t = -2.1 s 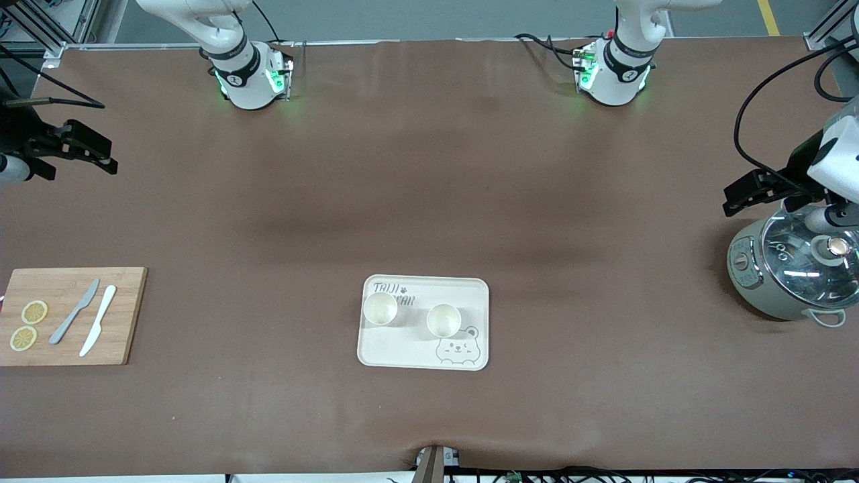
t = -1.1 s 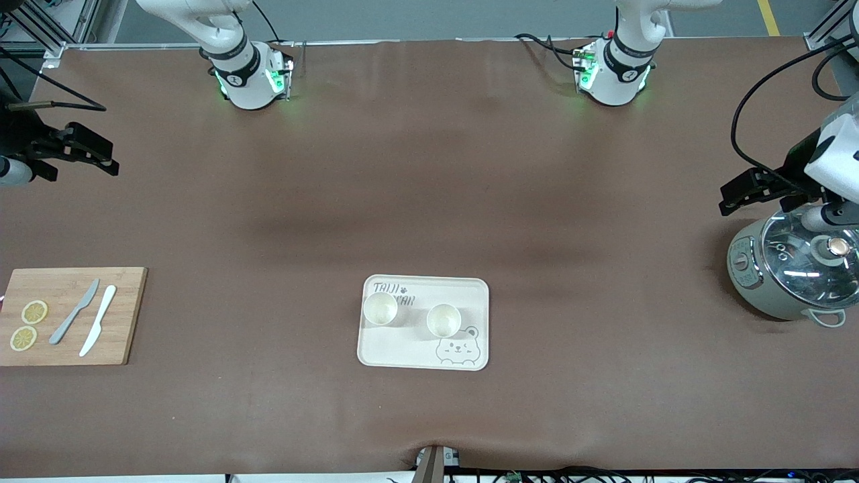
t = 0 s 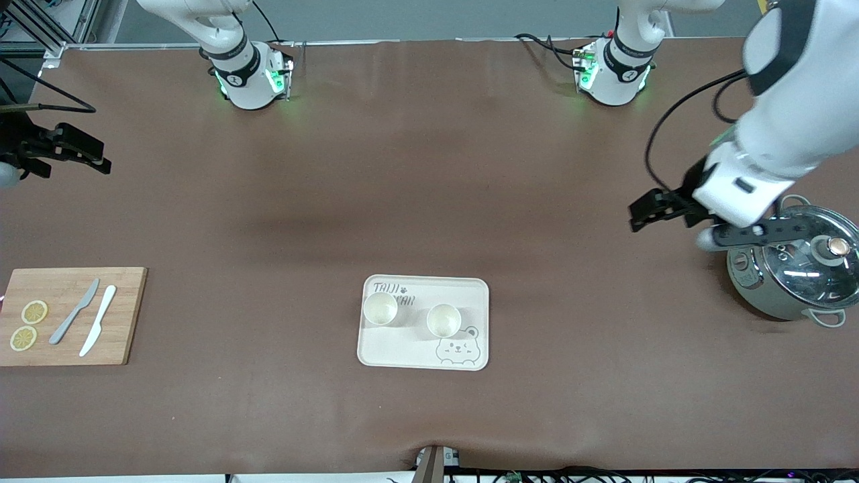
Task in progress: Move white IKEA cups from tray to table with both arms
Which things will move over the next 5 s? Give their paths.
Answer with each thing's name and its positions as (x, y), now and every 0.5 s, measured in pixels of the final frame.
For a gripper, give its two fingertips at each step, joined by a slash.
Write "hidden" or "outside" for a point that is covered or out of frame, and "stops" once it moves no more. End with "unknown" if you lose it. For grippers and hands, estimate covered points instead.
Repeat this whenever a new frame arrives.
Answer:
robot's left gripper: (632, 228)/(681, 223) (549, 253)/(594, 246) (503, 274)/(545, 266) (470, 282)/(510, 277) (461, 293)/(500, 289) (456, 314)/(494, 310) (452, 320)/(490, 316) (445, 318)/(483, 316) (448, 320)/(485, 318) (449, 319)/(481, 317) (461, 321)/(465, 321)
robot's right gripper: (53, 173)/(108, 169) (56, 176)/(111, 172) (60, 177)/(114, 172) (70, 182)/(123, 177) stops

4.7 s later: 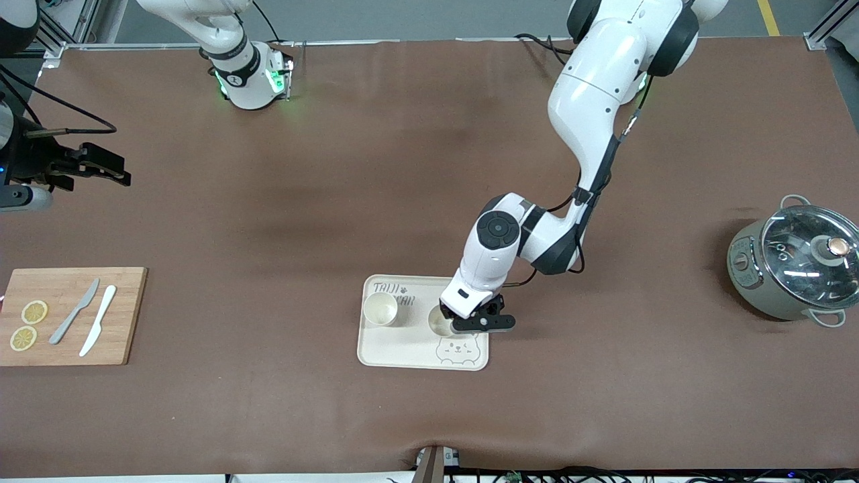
white cup: (444, 319) (446, 318) (449, 315) (467, 300) (537, 257) (641, 256) (671, 277) (665, 289) (652, 296) (643, 302) (635, 306)
robot's left gripper: (453, 320)/(475, 319) (461, 321)/(462, 321) (458, 320)/(460, 320) (478, 303)/(479, 303) (553, 257)/(555, 257) (662, 259)/(664, 259) (690, 280)/(691, 280) (681, 302)/(683, 302) (666, 301)/(668, 301) (657, 307)/(658, 307) (647, 310)/(648, 311)
robot's right gripper: (76, 186)/(128, 181) (76, 186)/(128, 181) (82, 191)/(133, 186) (90, 197)/(140, 193) (106, 209)/(154, 204) (136, 220)/(182, 213) (162, 236)/(206, 227) (178, 238)/(222, 233) (207, 247)/(248, 247) (228, 257)/(268, 260) (273, 265)/(312, 273)

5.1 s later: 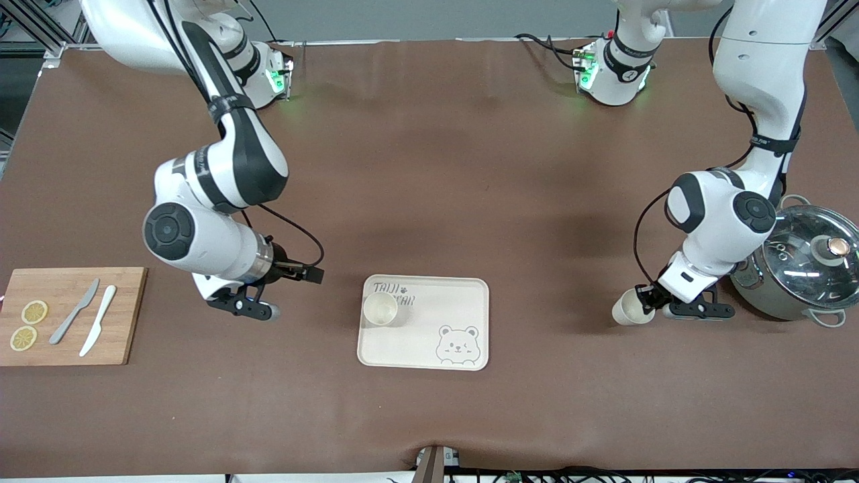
white cup: (381, 309) (381, 309) (381, 309) (381, 309) (381, 309) (381, 309) (381, 309) (381, 313) (374, 311) (345, 305) (314, 298)
robot's left gripper: (646, 311)/(647, 311) (643, 313)/(644, 313) (640, 313)/(641, 313) (639, 314)/(641, 314) (631, 314)/(652, 315) (629, 315)/(667, 318) (644, 297)/(685, 301) (671, 276)/(718, 280) (692, 269)/(744, 272) (701, 270)/(755, 273) (705, 268)/(759, 271)
robot's right gripper: (280, 269)/(318, 277) (309, 277)/(345, 290) (328, 290)/(362, 304) (347, 290)/(379, 305) (351, 294)/(380, 307) (355, 298)/(379, 309) (363, 304)/(375, 310) (368, 307)/(371, 309) (369, 305)/(369, 305) (343, 301)/(344, 301) (296, 294)/(297, 294)

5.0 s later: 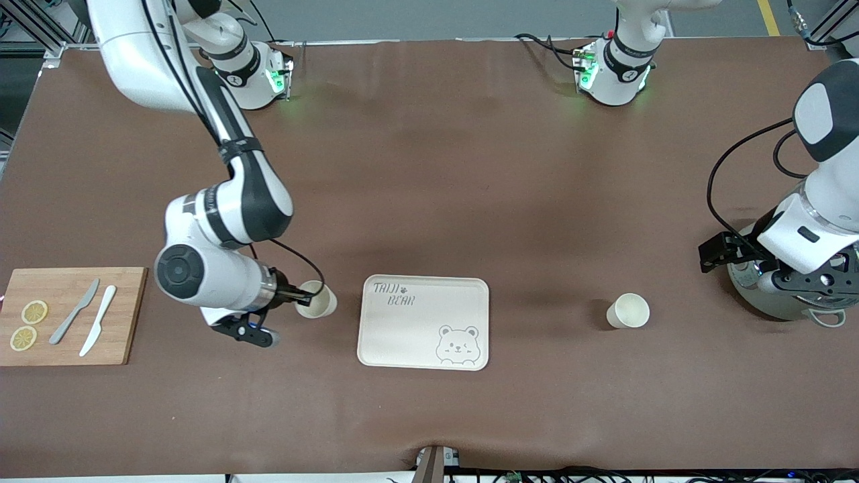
white cup: (317, 299) (266, 283) (235, 274) (209, 269) (192, 265) stops
robot's right gripper: (299, 294)/(300, 295) (248, 280)/(249, 281) (217, 273)/(218, 273) (188, 270)/(189, 270) (173, 268)/(174, 268) (173, 266)/(174, 265) (168, 265)/(177, 263) (153, 267)/(186, 258) (138, 274)/(174, 265) (104, 280)/(145, 268) (90, 279)/(138, 261)

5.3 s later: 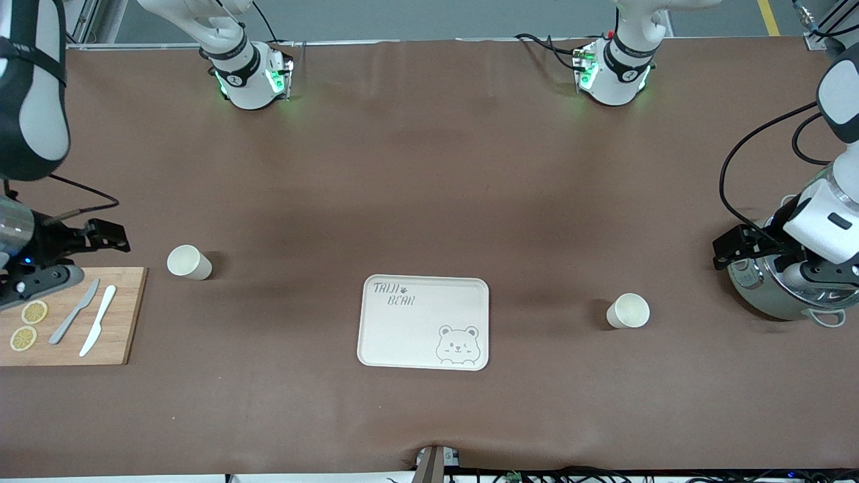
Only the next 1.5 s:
robot's right gripper: (77, 267)/(127, 248) (48, 226)/(103, 211) (40, 187)/(98, 176) (36, 169)/(94, 162)

